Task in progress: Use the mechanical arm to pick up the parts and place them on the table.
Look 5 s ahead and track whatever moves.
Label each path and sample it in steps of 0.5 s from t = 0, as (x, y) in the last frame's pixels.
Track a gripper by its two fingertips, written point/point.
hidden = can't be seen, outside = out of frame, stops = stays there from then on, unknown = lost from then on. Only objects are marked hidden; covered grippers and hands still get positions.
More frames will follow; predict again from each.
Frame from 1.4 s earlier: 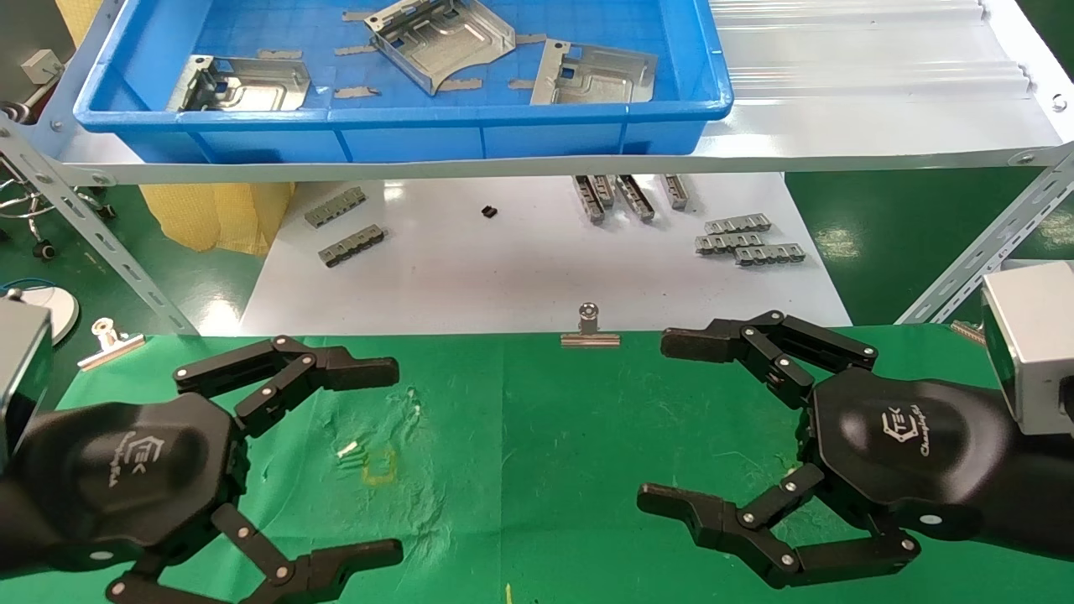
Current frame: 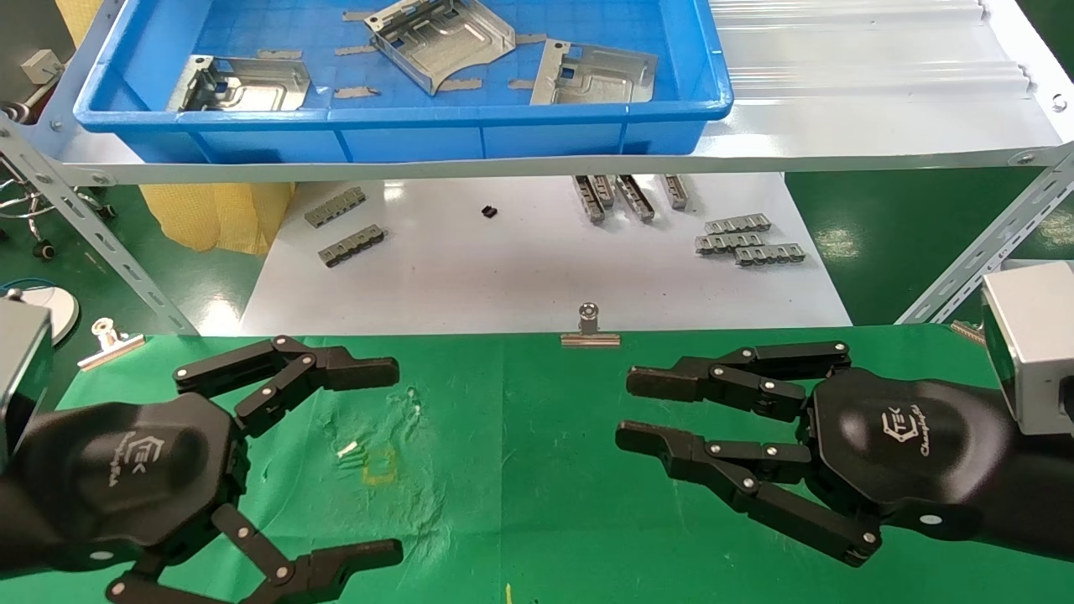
stamped metal plate: (440, 37) (440, 37) (440, 37) (440, 37) (440, 37) (440, 37) (448, 36) (436, 7) (406, 151) (373, 341) (368, 440)
robot's left gripper: (393, 526)/(390, 382) (397, 494)/(390, 355) (431, 128)/(386, 43) (434, 6)/outside (434, 15)/outside (429, 11)/outside (418, 7)/outside outside outside (374, 256)/(372, 242) (364, 386)/(365, 375)
robot's right gripper: (626, 436)/(634, 368) (624, 409)/(626, 391) (624, 404)/(625, 396) (624, 404)/(625, 396) (624, 404)/(625, 396) (624, 404)/(625, 396) (623, 413)/(627, 387) (629, 447)/(638, 361) (643, 480)/(655, 341) (650, 491)/(662, 334) (650, 492)/(663, 334)

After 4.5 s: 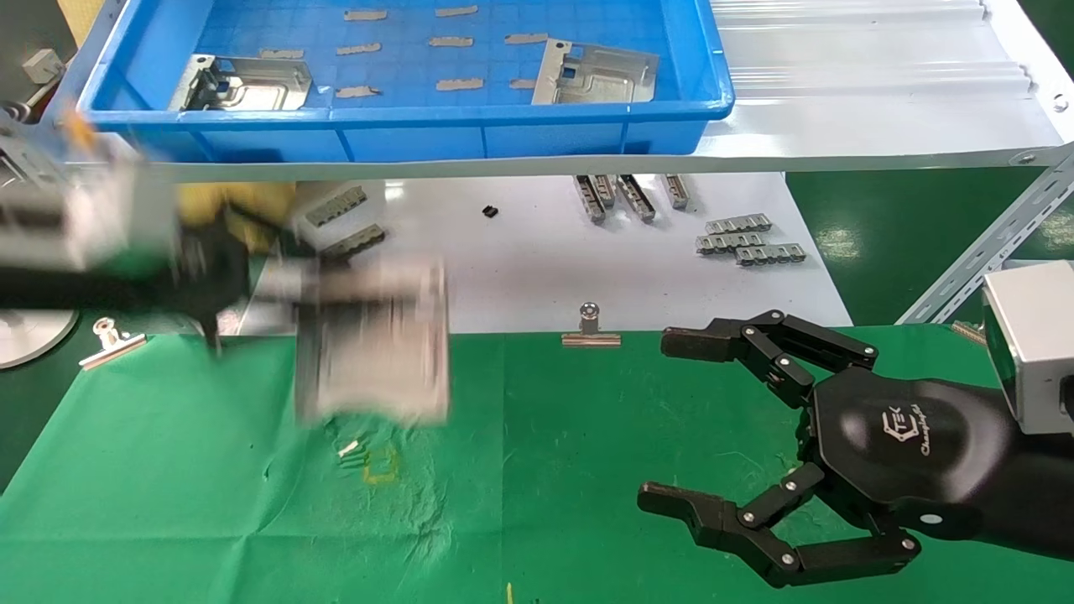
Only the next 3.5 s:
stamped metal plate: (373, 341) (368, 440) stops
robot's left gripper: (374, 256)/(372, 242) (364, 386)/(365, 375) (373, 399)/(374, 385) (389, 403)/(387, 367) (388, 412)/(382, 346) (395, 405)/(381, 324) (397, 406)/(380, 316) (395, 442)/(381, 333)

